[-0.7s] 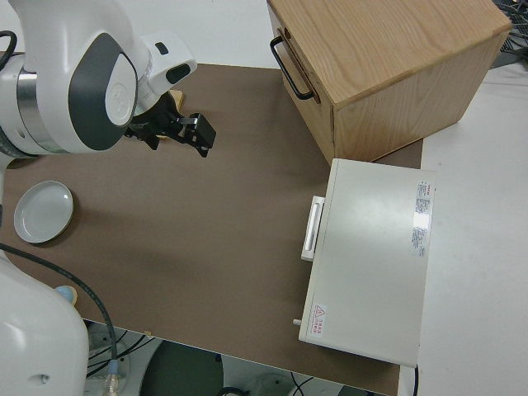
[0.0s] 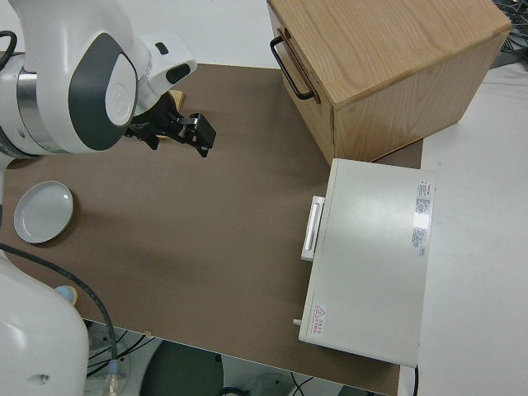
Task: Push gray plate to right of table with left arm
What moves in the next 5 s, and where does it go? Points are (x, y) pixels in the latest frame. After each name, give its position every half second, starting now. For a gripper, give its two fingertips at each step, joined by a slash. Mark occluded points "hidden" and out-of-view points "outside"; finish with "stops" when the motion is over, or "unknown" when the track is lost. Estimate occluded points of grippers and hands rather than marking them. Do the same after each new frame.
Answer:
left gripper: outside outside outside outside outside (20, 215)/(2, 226) (21, 215)/(6, 224) (22, 216)/(13, 222) (24, 217)/(20, 219) stops

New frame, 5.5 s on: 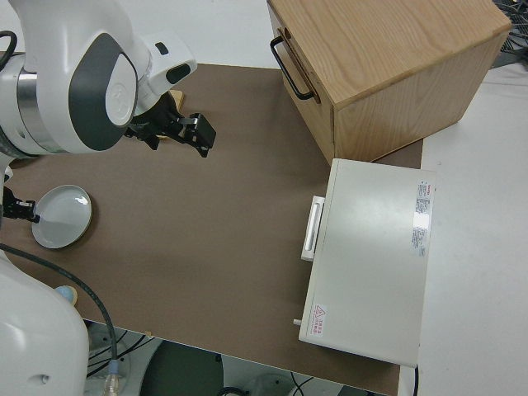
gray plate: (62, 217) (83, 224) (103, 224) (123, 225) (138, 227) (148, 227) (158, 227) stops
left gripper: (38, 220)/(35, 221) (59, 227)/(56, 229) (79, 230)/(76, 231) (97, 232)/(95, 234) (112, 235)/(109, 237) (125, 237)/(118, 239) (138, 238)/(127, 242) (123, 225)/(104, 232) (89, 202)/(59, 212) outside outside

